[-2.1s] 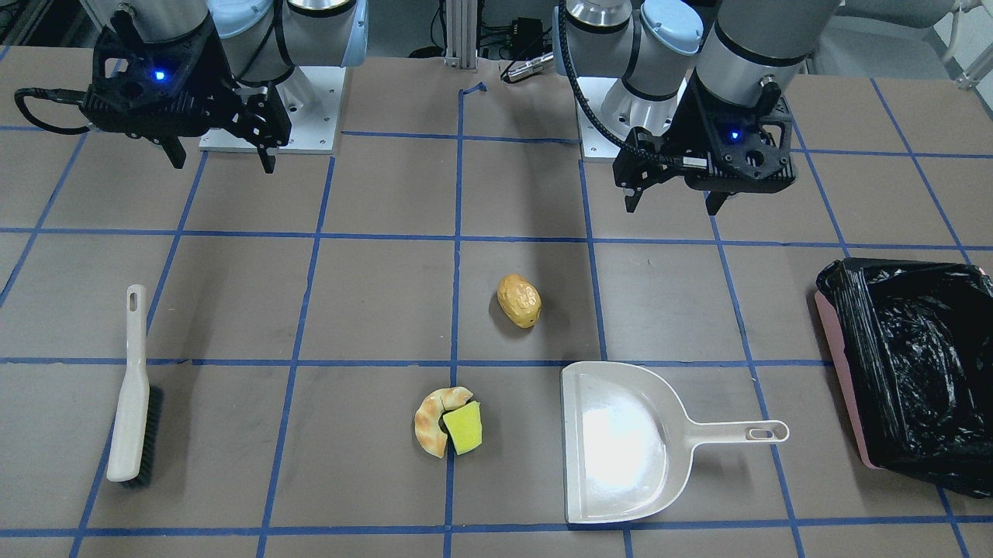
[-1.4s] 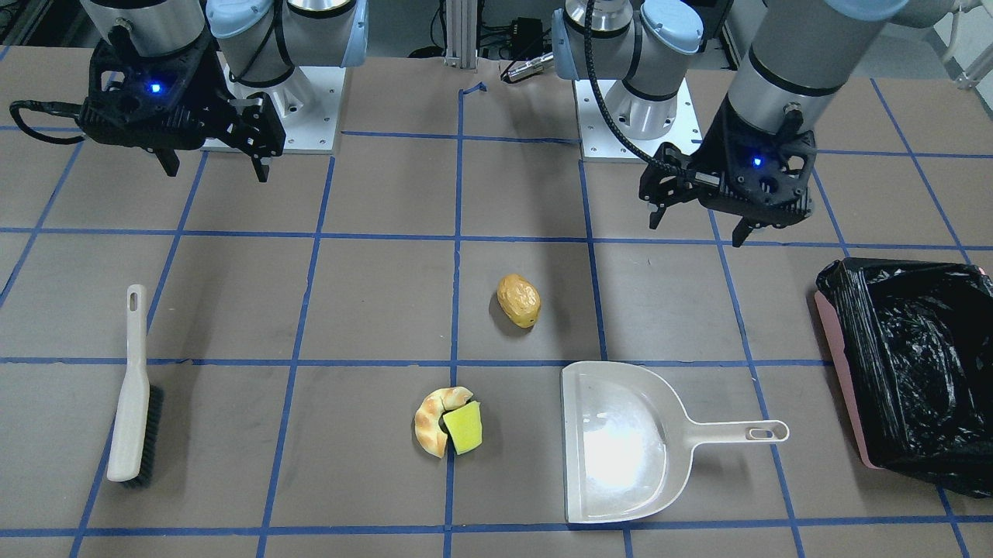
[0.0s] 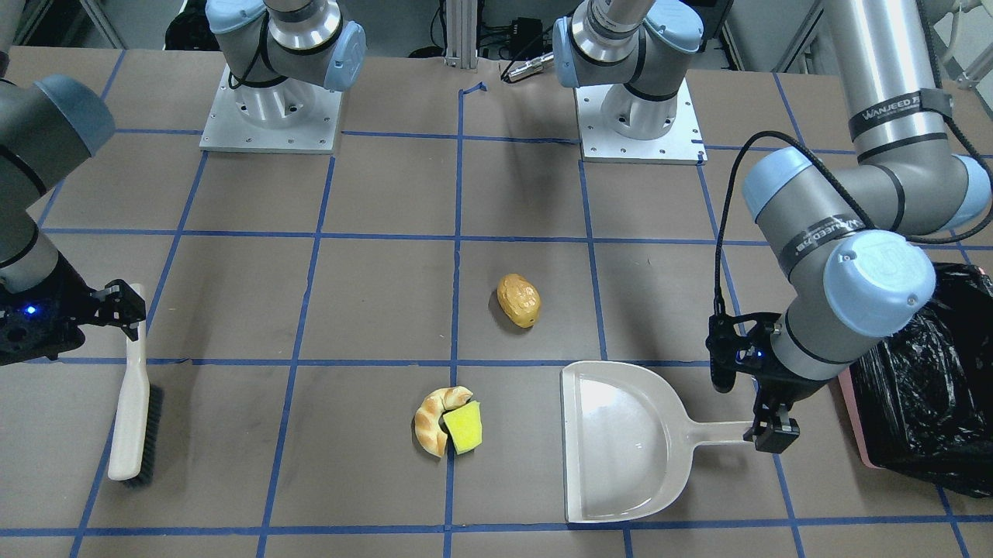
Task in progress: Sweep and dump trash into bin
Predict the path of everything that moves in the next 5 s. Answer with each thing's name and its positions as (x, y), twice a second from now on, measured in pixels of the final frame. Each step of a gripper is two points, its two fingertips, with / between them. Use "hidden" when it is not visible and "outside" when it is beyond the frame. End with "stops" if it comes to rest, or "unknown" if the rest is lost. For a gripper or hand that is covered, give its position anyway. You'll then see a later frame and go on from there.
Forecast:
white hand brush with dark bristles: (132, 397) (132, 397) (132, 397) (136, 395) (144, 392) (175, 388) (229, 384) (284, 380) (344, 383) (403, 389) (460, 394)
curved croissant: (438, 418) (438, 418) (438, 418) (438, 418) (438, 418) (438, 418) (438, 418) (438, 418) (438, 418) (462, 419) (502, 419)
yellow sponge piece: (464, 428) (464, 428) (464, 428) (464, 428) (464, 428) (464, 428) (464, 428) (464, 428) (464, 428) (487, 425) (525, 420)
robot's left gripper: (747, 436)/(741, 373) (750, 463)/(740, 401) (730, 463)/(718, 403) (717, 459)/(702, 401) (705, 454)/(688, 396) (697, 453)/(681, 397) (691, 447)/(680, 406) (685, 432)/(683, 426) stops
robot's right gripper: (134, 337)/(59, 354) (147, 346)/(78, 363) (157, 340)/(94, 357) (166, 335)/(112, 349) (159, 336)/(130, 344) (157, 329)/(139, 333) (202, 322)/(185, 324) (297, 319)/(280, 320) (359, 323)/(343, 323) (415, 339)/(399, 339) (467, 353)/(451, 352)

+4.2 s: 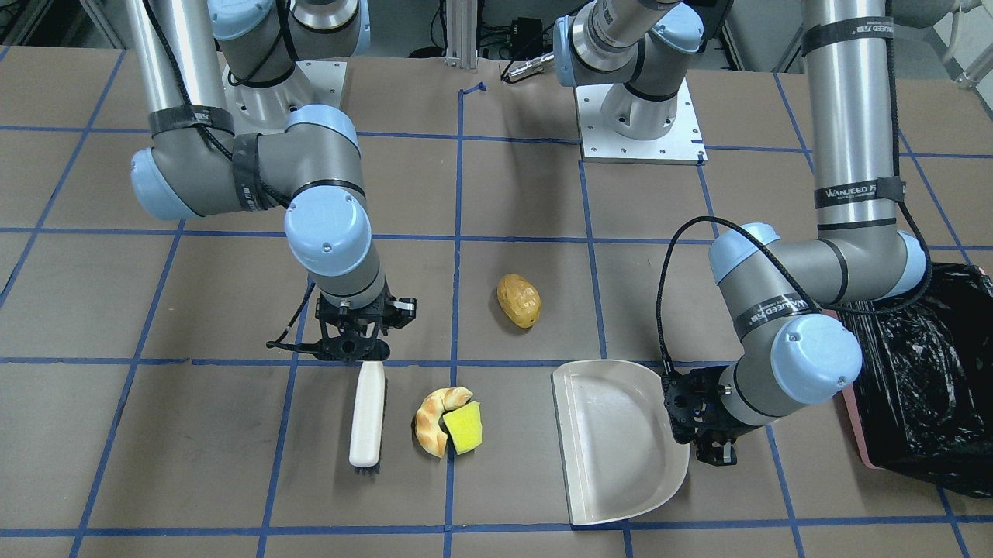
white hand brush with dark bristles: (369, 386) (426, 391) (483, 396) (527, 401) (517, 406) (507, 411) (472, 378) (424, 326) (450, 287) (473, 291) (507, 297)
white dustpan: (636, 437) (636, 437) (636, 437) (636, 434) (638, 421) (639, 407) (631, 372) (619, 325) stops
golden-brown potato: (518, 301) (518, 301) (518, 301) (518, 301) hidden hidden hidden (518, 301) (518, 301) (519, 301) (539, 296)
curved croissant: (438, 418) (478, 419) (519, 420) (557, 418) (581, 408) (605, 398) (605, 364) (593, 318) stops
yellow sponge piece: (464, 428) (503, 423) (541, 418) (578, 411) (605, 398) (632, 384) (633, 351) (621, 307) stops
robot's left gripper: (684, 434)/(682, 428) (684, 435)/(683, 428) (684, 434)/(683, 428) (683, 434)/(682, 428) (684, 434)/(683, 428) (685, 423)/(684, 417) (679, 377)/(678, 371) (663, 330)/(662, 325) (658, 323)/(657, 318) stops
robot's right gripper: (383, 329)/(367, 329) (436, 347)/(420, 346) (494, 353)/(479, 351) (560, 350)/(544, 347) (590, 350)/(574, 347) (544, 347)/(528, 344) (472, 331)/(455, 329) (439, 271)/(423, 270) (462, 243)/(447, 241) (479, 248)/(464, 246) (518, 260)/(504, 258)

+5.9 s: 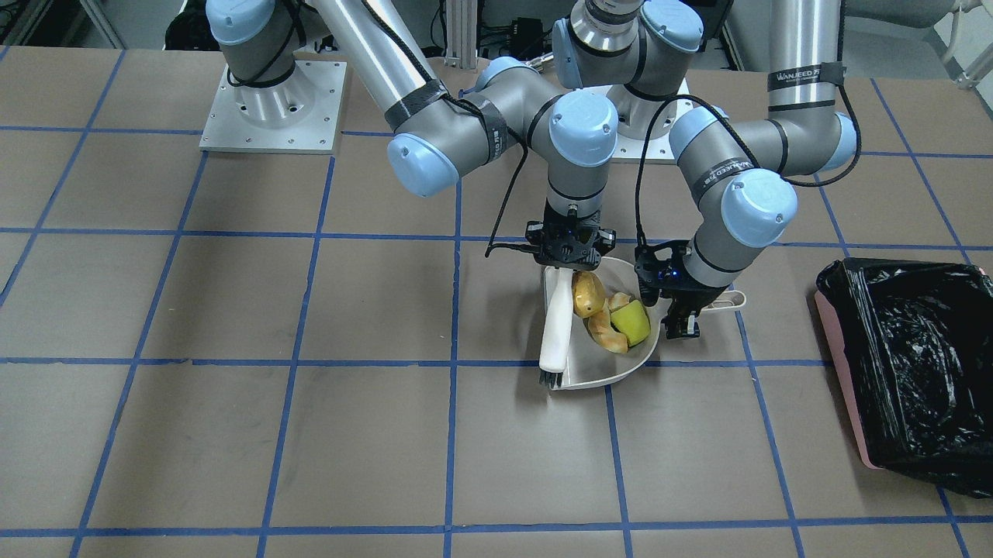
white hand brush with dark bristles: (559, 307) (546, 310) (435, 327) (310, 347) (203, 368) (128, 393) (122, 403) (119, 413) stops
white dustpan: (616, 319) (631, 329) (657, 332) (685, 335) (747, 335) (873, 330) (922, 305) (967, 279) (991, 266) (991, 271) (991, 276)
golden-brown potato: (586, 295) (593, 299) (618, 296) (645, 292) (704, 288) (820, 282) (889, 268) (955, 252) (976, 254) (936, 279) (897, 304)
curved croissant: (608, 324) (622, 332) (649, 334) (677, 336) (739, 334) (864, 329) hidden hidden hidden hidden hidden
yellow sponge piece: (631, 321) (647, 329) (673, 331) (702, 331) (761, 328) (877, 317) hidden hidden hidden hidden hidden
robot's left gripper: (659, 325)/(658, 320) (673, 332)/(672, 327) (678, 337)/(676, 332) (699, 337)/(697, 332) (755, 329)/(751, 323) (867, 310)/(862, 305) (980, 276)/(974, 272) outside outside outside outside
robot's right gripper: (573, 266)/(558, 264) (558, 269)/(544, 266) (506, 272)/(490, 269) (361, 278)/(342, 277) (237, 304)/(217, 303) (162, 328)/(142, 328) (144, 360)/(126, 360) (145, 361)/(128, 361) (148, 358)/(130, 358) (144, 355)/(126, 355) (139, 353)/(121, 353)

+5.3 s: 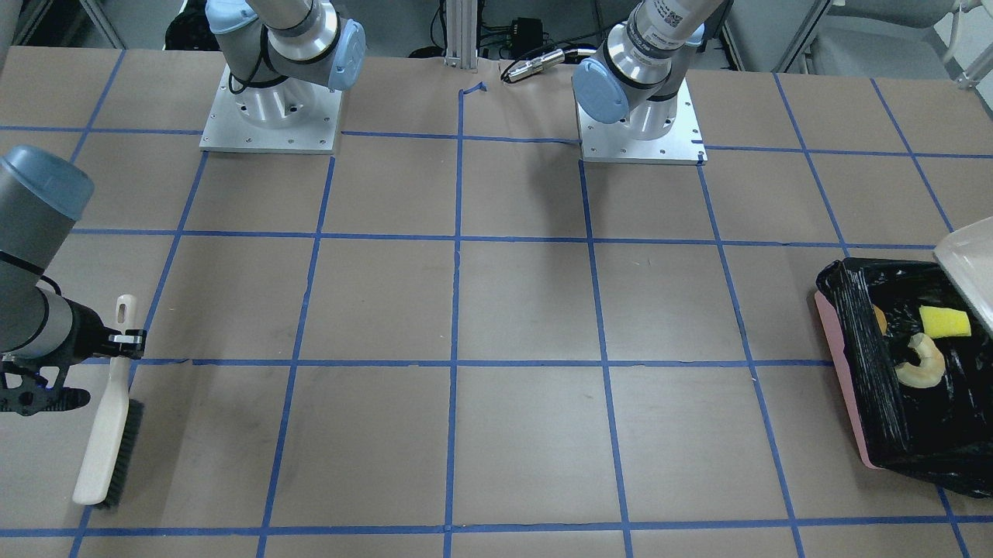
white dustpan: (991, 279) (877, 332) (761, 385) (694, 422) (659, 443) (649, 445) (635, 448) stops
robot's left gripper: outside outside/(990, 332) (803, 401)/(802, 394) (738, 442)/(736, 436) (705, 451)/(704, 444) (704, 465)/(699, 434) (688, 475)/(668, 411) (675, 409)/(632, 348) (738, 296)/(668, 253) (738, 185)/(657, 159) (731, 161)/(655, 141)
robot's right gripper: (139, 353)/(121, 353) (142, 353)/(125, 353) (150, 354)/(118, 353) (152, 354)/(114, 353) (150, 353)/(109, 352) (116, 327)/(46, 324) (129, 257)/(39, 255) (218, 239)/(132, 244) (254, 227)/(169, 237) stops

